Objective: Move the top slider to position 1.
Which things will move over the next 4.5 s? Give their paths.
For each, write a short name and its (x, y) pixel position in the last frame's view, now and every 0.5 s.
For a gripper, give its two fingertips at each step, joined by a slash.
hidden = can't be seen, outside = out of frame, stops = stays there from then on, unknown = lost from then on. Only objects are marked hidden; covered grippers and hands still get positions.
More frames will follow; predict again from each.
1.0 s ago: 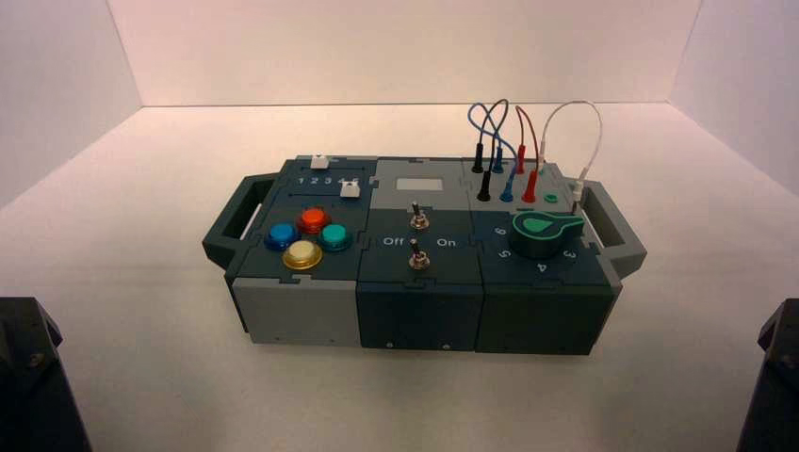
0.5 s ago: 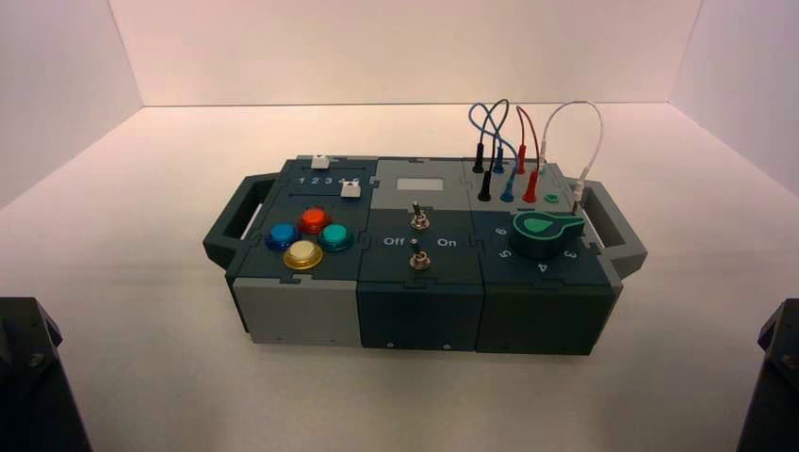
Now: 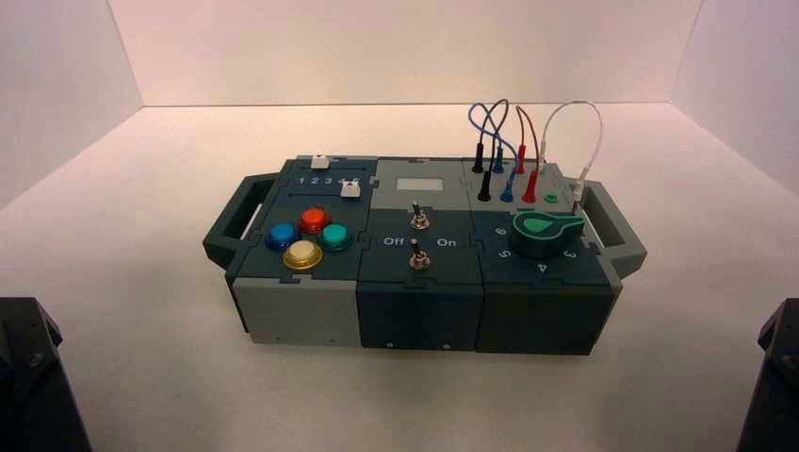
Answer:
robot's left gripper: outside outside outside (198, 39)/(199, 39) (194, 34)/(194, 34) (189, 53)/(190, 53) (201, 60)/(202, 60) stops
robot's right gripper: outside outside outside (528, 15)/(528, 15) (446, 67)/(446, 67) (384, 133)/(385, 133) (356, 148)/(356, 148) (342, 161)/(342, 162) (318, 164)/(319, 164) (325, 167)/(326, 167)

